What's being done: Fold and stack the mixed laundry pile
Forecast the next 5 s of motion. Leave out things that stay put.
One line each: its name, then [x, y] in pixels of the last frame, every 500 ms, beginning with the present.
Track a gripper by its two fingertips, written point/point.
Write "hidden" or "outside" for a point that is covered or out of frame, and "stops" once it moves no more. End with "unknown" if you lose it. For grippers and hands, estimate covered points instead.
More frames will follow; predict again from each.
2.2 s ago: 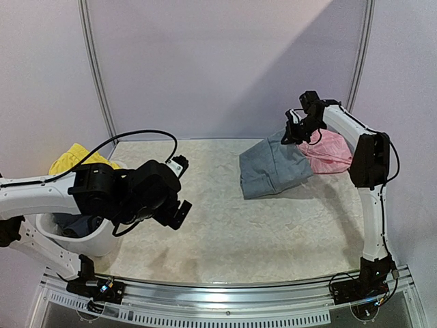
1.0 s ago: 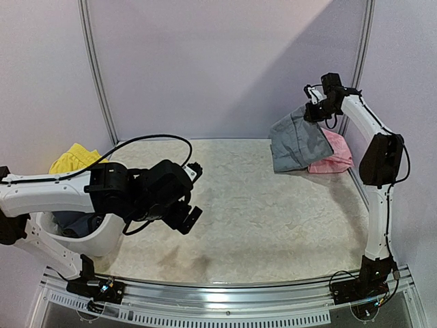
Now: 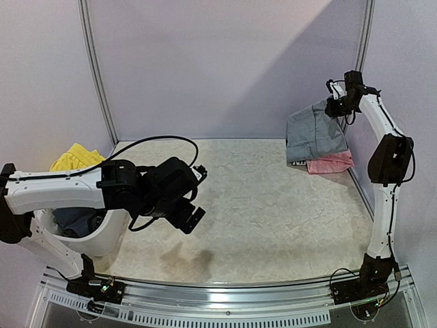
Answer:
folded grey garment: [314, 134] [315, 137] [317, 137] [319, 140] stops
robot's left gripper: [175, 196]/[200, 217] [177, 196]/[202, 216] [183, 193]/[208, 212] [184, 193]/[208, 212] [184, 193]/[209, 211] [173, 194]/[199, 211] [173, 195]/[198, 212] [172, 180]/[198, 198] [154, 162]/[183, 179] [105, 145]/[137, 150] [75, 149]/[102, 146]
robot's right gripper: [326, 111]/[327, 111] [330, 117]/[330, 117] [331, 122]/[332, 121] [333, 118]/[346, 116] [329, 104]/[342, 106] [317, 116]/[327, 118] [316, 122]/[325, 124] [316, 109]/[329, 112] [303, 90]/[321, 95] [293, 97]/[314, 105] [285, 138]/[307, 147]

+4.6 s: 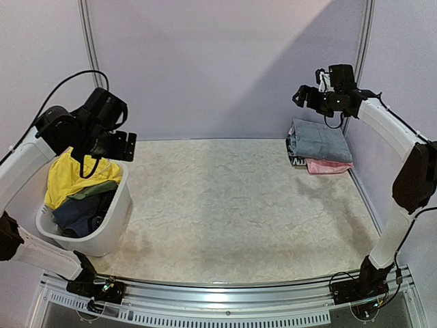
yellow shorts: [78, 174] [78, 174] [78, 174] [78, 175] [79, 170] [84, 151] [107, 119] [168, 165] [182, 185] stops
robot's left gripper: [101, 144]/[133, 148] [76, 151]/[102, 148] [90, 164]/[111, 165] [94, 167]/[107, 170] [98, 163]/[99, 164] [88, 114]/[89, 114] [115, 58]/[116, 58] [222, 111]/[239, 117] [220, 149]/[247, 165] [186, 173]/[206, 180] [192, 195]/[208, 200]
robot's right gripper: [293, 99]/[314, 107] [285, 138]/[307, 147] [288, 141]/[310, 151] [288, 143]/[311, 153] [286, 144]/[309, 154] [285, 136]/[306, 145] [285, 126]/[307, 135] [308, 136]/[333, 142] [302, 140]/[323, 147] [272, 152]/[293, 158] [283, 161]/[305, 166]

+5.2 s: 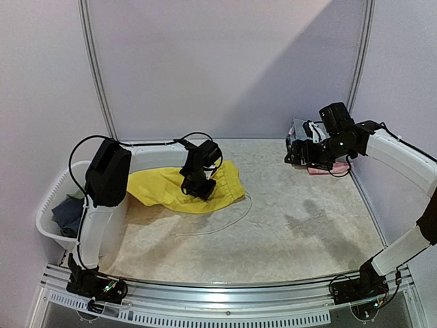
yellow shorts: [182, 186] [203, 195] [220, 218] [221, 219] [220, 220] [218, 219] [217, 219] [217, 219] [214, 214] [209, 190] [206, 157]
robot's left gripper: [200, 197]/[206, 199] [228, 206]/[228, 206] [251, 219]/[263, 225] [198, 188]/[219, 194] [157, 181]/[179, 181] [153, 188]/[171, 188] [147, 189]/[164, 189] [154, 195]/[162, 195] [161, 187]/[161, 187] [151, 150]/[151, 150] [137, 110]/[137, 110]
robot's right gripper: [285, 161]/[308, 165] [289, 166]/[313, 168] [289, 184]/[309, 187] [283, 186]/[296, 192] [280, 187]/[292, 194] [282, 185]/[282, 185] [282, 183]/[282, 183] [282, 180]/[282, 180] [284, 180]/[285, 180] [289, 156]/[289, 156] [298, 126]/[298, 126]

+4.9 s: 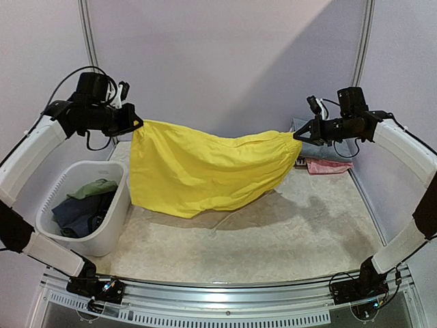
yellow shorts: [206, 167] [208, 132] [212, 214] [212, 215] [212, 215] [212, 215] [212, 215] [215, 215] [221, 215] stops
robot's left gripper: [142, 124]/[142, 124] [125, 85]/[125, 85] [138, 191]/[156, 186] [131, 200]/[151, 195] [131, 201]/[151, 195] [131, 201]/[151, 195] [132, 201]/[151, 196] [133, 202]/[150, 198] [144, 204]/[157, 201] [150, 199]/[159, 197] [158, 196]/[158, 196]
robot's right gripper: [295, 136]/[295, 136] [312, 93]/[312, 93] [305, 176]/[315, 182] [289, 172]/[300, 179] [272, 169]/[283, 177] [270, 171]/[274, 174] [267, 172]/[269, 174] [279, 173]/[279, 173] [288, 178]/[288, 178] stops

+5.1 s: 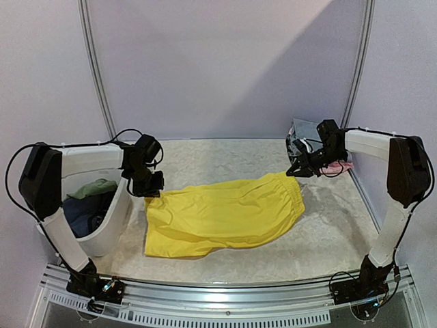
yellow shorts: [221, 215] [217, 196] [218, 159] [229, 123] [231, 96] [229, 187] [242, 222] stops
robot's left gripper: [158, 195]/[158, 195] [154, 161]/[154, 161] [135, 110]/[135, 110] [113, 60]/[113, 60] [65, 14]/[65, 14] [144, 84]/[144, 84] [169, 158]/[192, 156] [178, 182]/[198, 188] [186, 229]/[202, 238] [194, 247]/[201, 251] [194, 248]/[194, 248]
robot's right gripper: [288, 174]/[288, 175] [289, 159]/[289, 159] [300, 110]/[300, 110] [324, 66]/[324, 66] [375, 9]/[375, 9] [303, 110]/[304, 110] [296, 146]/[305, 151] [297, 168]/[309, 171] [305, 198]/[325, 202] [318, 210]/[336, 216] [319, 213]/[322, 215]

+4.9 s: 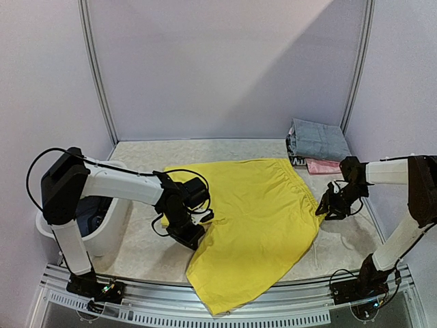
yellow shorts: [242, 222] [241, 222] [240, 223] [239, 223] [235, 215] [235, 215] [235, 215] [235, 215] [235, 214] [235, 206] [231, 194]
robot's left gripper: [196, 249]/[196, 249] [182, 233]/[182, 233] [188, 243]/[198, 249] [199, 248]/[199, 248] [175, 212]/[186, 223] [176, 242]/[185, 260] [180, 276]/[186, 291] [185, 288]/[190, 298] [187, 288]/[187, 288] [180, 256]/[180, 256] [166, 206]/[166, 206]
robot's right gripper: [317, 213]/[326, 218] [319, 215]/[320, 215] [320, 220]/[321, 220] [320, 220]/[320, 221] [316, 219]/[317, 220] [317, 220]/[317, 221] [318, 222]/[318, 222] [318, 224]/[318, 224] [318, 224]/[319, 225] [325, 206]/[326, 206] [325, 181]/[326, 182]

